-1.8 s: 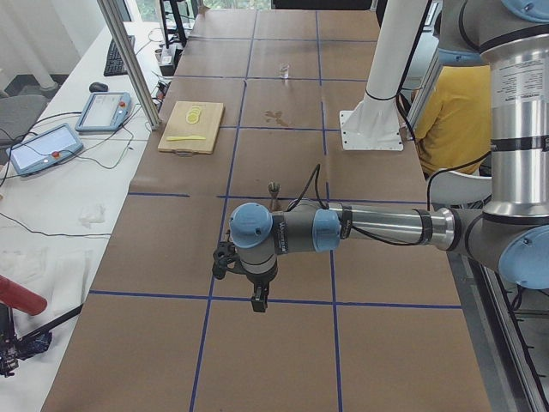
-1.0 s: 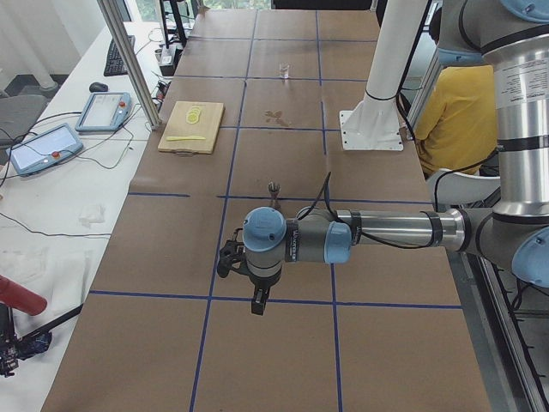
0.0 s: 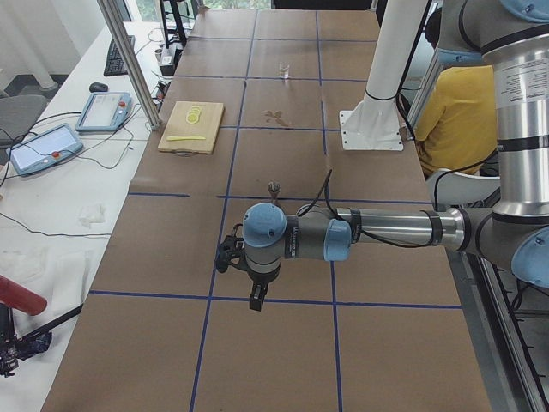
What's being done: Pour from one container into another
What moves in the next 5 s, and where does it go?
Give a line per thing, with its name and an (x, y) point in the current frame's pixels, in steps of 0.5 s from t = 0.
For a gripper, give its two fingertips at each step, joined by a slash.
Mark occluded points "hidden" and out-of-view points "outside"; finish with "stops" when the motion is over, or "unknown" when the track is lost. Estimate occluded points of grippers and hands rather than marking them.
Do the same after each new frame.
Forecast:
robot's left gripper: (259, 303)/(268, 273) (254, 283)/(265, 254) (251, 237)/(260, 211) (268, 212)/(277, 188) (279, 207)/(286, 185) (288, 203)/(292, 182) (287, 205)/(290, 185) (284, 210)/(286, 190) (281, 211)/(283, 191) stops

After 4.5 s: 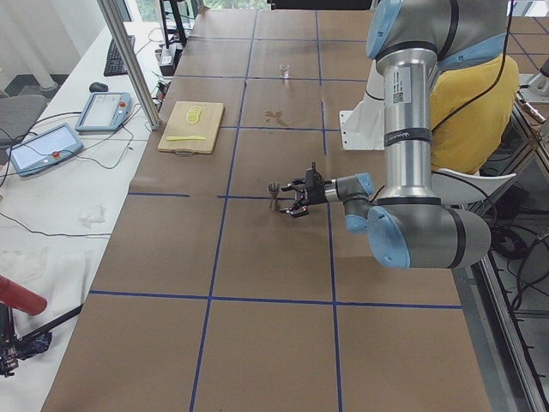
metal jigger: (274, 196) (274, 196) (274, 196) (274, 196) (274, 196) (274, 196) (274, 196) (274, 197) (274, 190) (275, 182) (275, 174)
robot's left gripper: (280, 211)/(282, 191) (279, 207)/(281, 188) (278, 207)/(280, 189) (276, 205)/(278, 188) (273, 207)/(275, 189) (269, 208)/(271, 190) (267, 207)/(269, 190) (265, 204)/(266, 197) (265, 198)/(265, 194) (266, 194)/(267, 190) (267, 178)/(268, 175)

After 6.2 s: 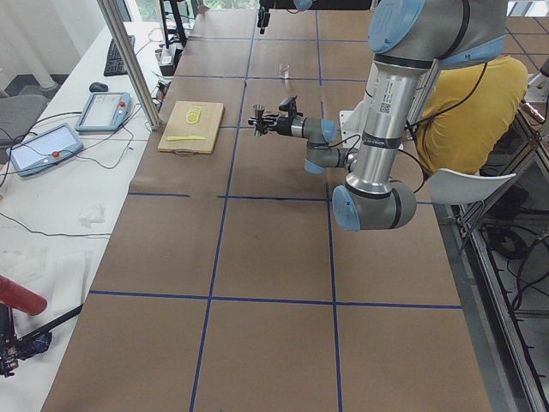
robot's right gripper: (262, 37)/(260, 31) (275, 50)/(272, 44) (285, 58)/(284, 51) (291, 62)/(291, 54) (291, 67)/(291, 59) (291, 76)/(291, 67) (289, 76)/(290, 67) (287, 78)/(288, 69) stops

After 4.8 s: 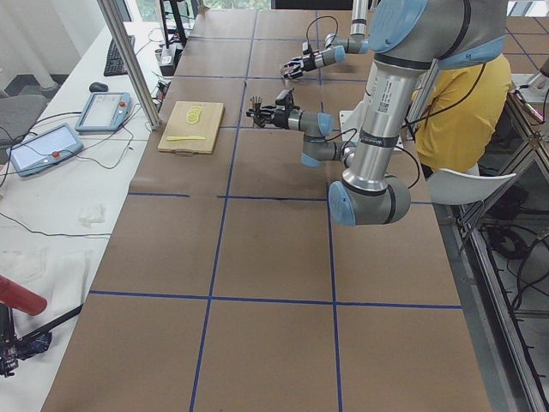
metal jigger: (256, 112) (256, 111) (256, 111) (256, 111) (256, 111) (257, 111) (260, 111) (265, 109) (270, 107) (275, 105) (282, 102)
small clear glass beaker: (284, 71) (284, 71) (284, 71) (284, 71) (284, 71) (283, 68) (282, 65) (281, 63) stops
robot's left gripper: (247, 114)/(249, 112) (247, 114)/(250, 111) (247, 114)/(250, 111) (247, 114)/(250, 111) (247, 113)/(250, 111) (247, 114)/(250, 111) (249, 117)/(252, 114) (255, 115)/(257, 112) (262, 112)/(265, 109) (271, 105)/(274, 103) (275, 103)/(279, 102)
robot's right gripper: (284, 79)/(285, 70) (283, 79)/(284, 70) (282, 79)/(283, 71) (282, 80)/(283, 72) (281, 78)/(282, 73) (279, 75)/(280, 70) (278, 70)/(278, 65) stops

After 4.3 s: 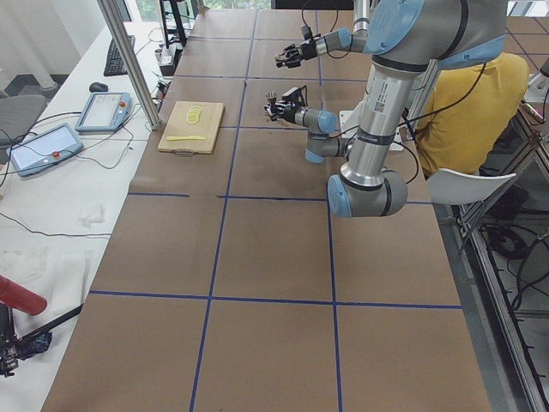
metal jigger: (272, 106) (279, 103) (283, 100) (287, 97) (290, 96) stops
small clear glass beaker: (280, 60) (284, 61) (286, 62) (289, 63) (290, 62) stops
robot's left gripper: (267, 108)/(270, 106) (273, 105)/(277, 103) (277, 100)/(281, 99) (282, 98)/(285, 96) (285, 97)/(288, 96) stops
robot's right gripper: (277, 68)/(276, 62) (279, 69)/(277, 63) (283, 71)/(281, 64) (285, 71)/(283, 64) stops

